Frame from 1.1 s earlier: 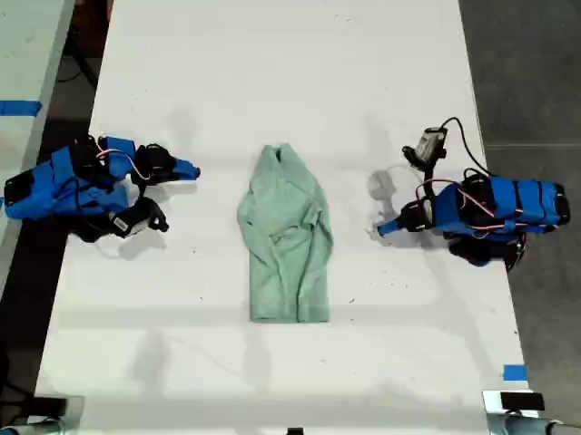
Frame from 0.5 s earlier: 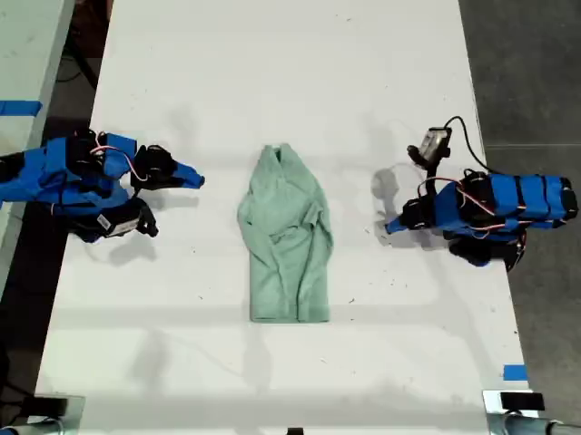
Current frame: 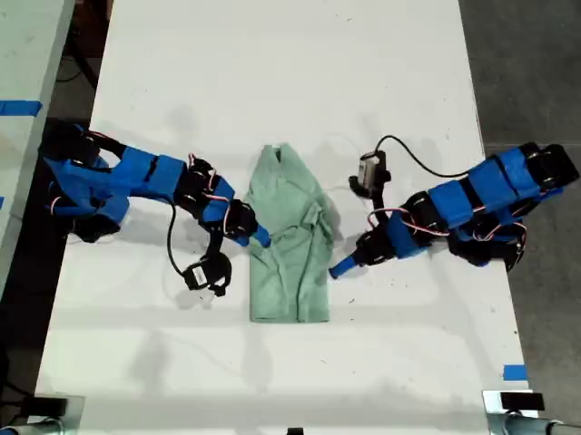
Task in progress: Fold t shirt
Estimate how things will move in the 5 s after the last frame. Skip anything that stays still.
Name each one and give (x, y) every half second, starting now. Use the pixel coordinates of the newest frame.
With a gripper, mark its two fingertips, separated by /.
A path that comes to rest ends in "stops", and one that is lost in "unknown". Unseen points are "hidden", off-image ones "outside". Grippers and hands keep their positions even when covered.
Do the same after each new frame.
green t-shirt: (287, 237) (287, 237) (287, 237) (287, 237) (287, 237) (287, 239) (286, 238) (283, 208) (277, 183) (276, 179) (277, 178)
robot's left gripper: (254, 244)/(266, 244) (255, 280)/(268, 282) (262, 285)/(264, 285) (261, 285)/(262, 285) (261, 285)/(261, 285) (262, 285)/(262, 285) (272, 275)/(272, 275) (262, 205)/(262, 205) (245, 157)/(245, 156) (238, 148)/(248, 145) (212, 135)/(224, 130)
robot's right gripper: (357, 262)/(336, 267) (338, 285)/(313, 295) (339, 288)/(314, 297) (332, 305)/(314, 310) (334, 306)/(313, 311) (331, 307)/(330, 307) (308, 295)/(307, 296) (296, 215)/(295, 216) (313, 150)/(312, 149) (322, 152)/(312, 153) (359, 147)/(333, 145)

